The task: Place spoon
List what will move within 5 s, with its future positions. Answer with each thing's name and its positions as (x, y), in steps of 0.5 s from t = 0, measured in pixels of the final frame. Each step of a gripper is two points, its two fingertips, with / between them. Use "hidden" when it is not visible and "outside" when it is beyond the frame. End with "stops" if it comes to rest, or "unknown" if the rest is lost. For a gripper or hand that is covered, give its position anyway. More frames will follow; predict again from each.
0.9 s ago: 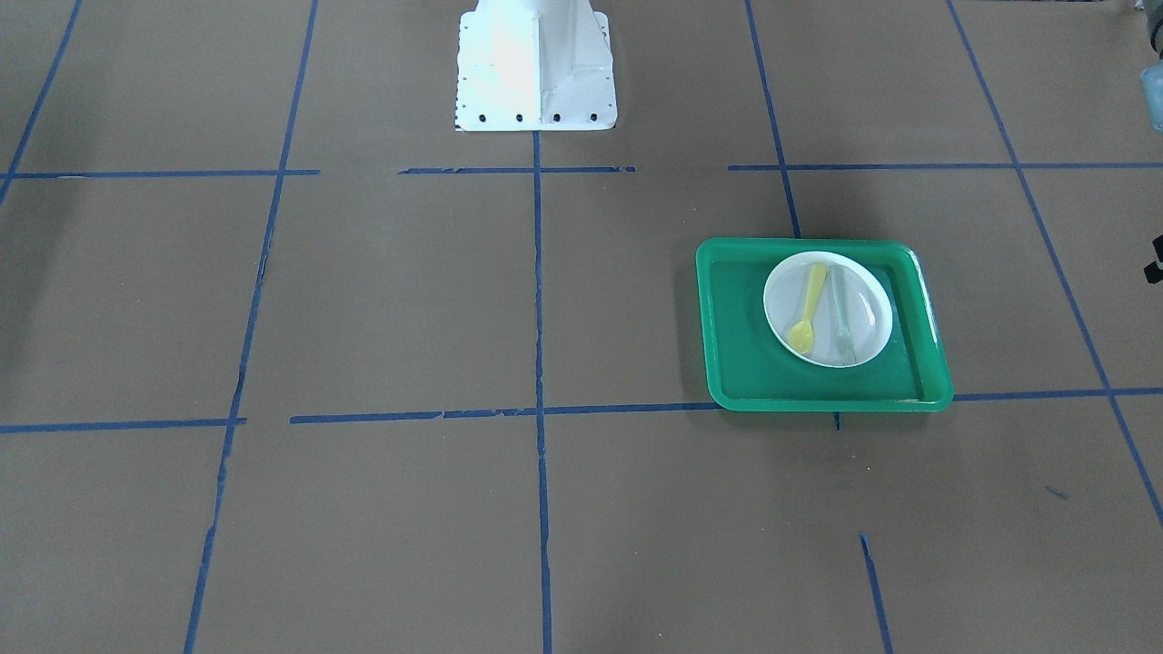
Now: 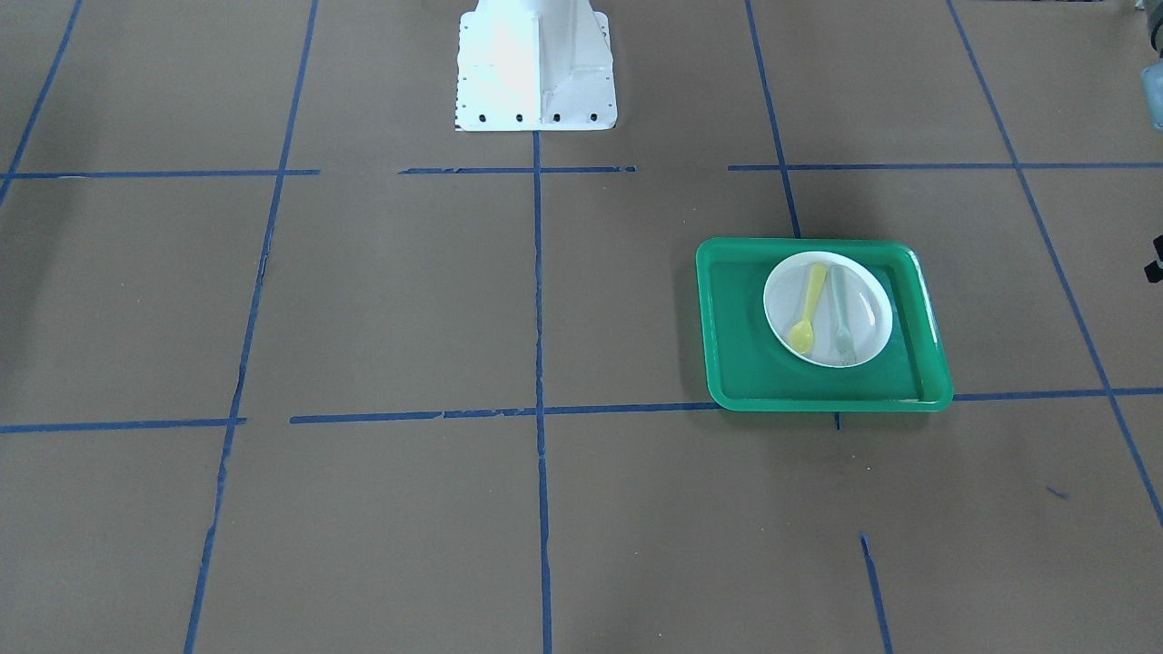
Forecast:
yellow plastic spoon: (809, 311) (809, 311) (809, 311) (809, 311) (809, 311) (809, 311) (809, 311) (809, 311) (812, 314) (791, 311) (766, 307)
robot's left gripper: outside/(1147, 286) (1056, 332)/(987, 315) (910, 346)/(847, 330) (863, 340)/(807, 323) (847, 335)/(798, 319) (839, 331)/(792, 316) (834, 330)/(791, 316) (828, 328)/(794, 317) (815, 323)/(803, 320) (795, 300)/(785, 298) (760, 311)/(751, 310)

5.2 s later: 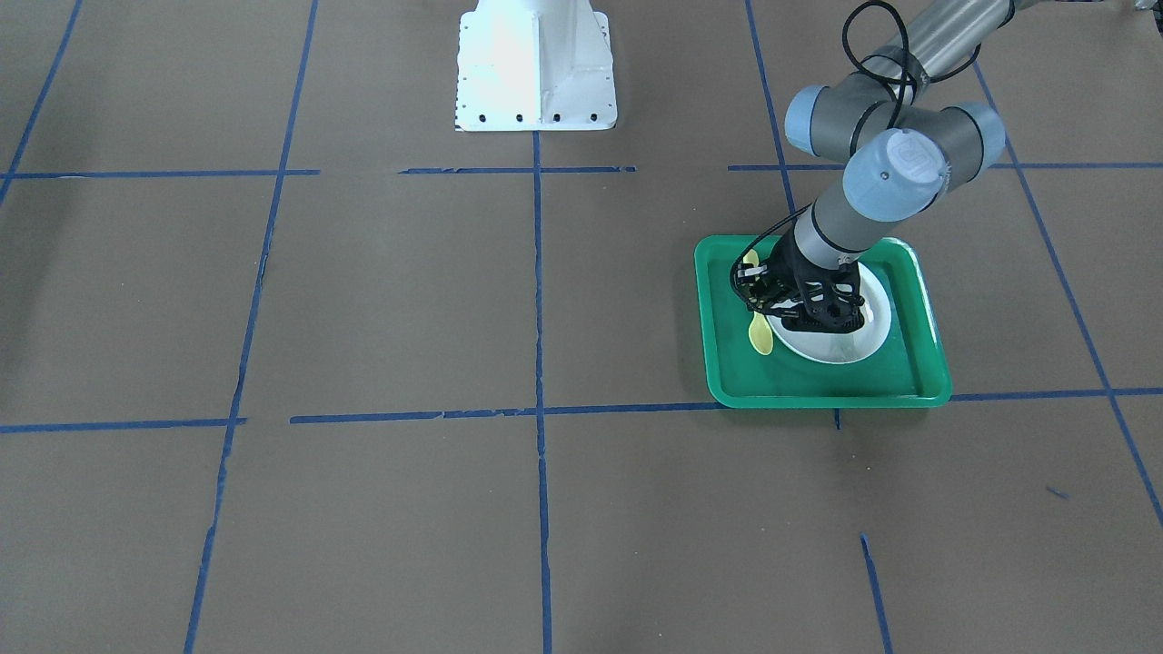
robot's left gripper: (754, 321)/(745, 321) (749, 328)/(739, 327) (752, 330)/(735, 329) (843, 359)/(788, 356) (1088, 369)/(1017, 364) outside outside outside outside stops

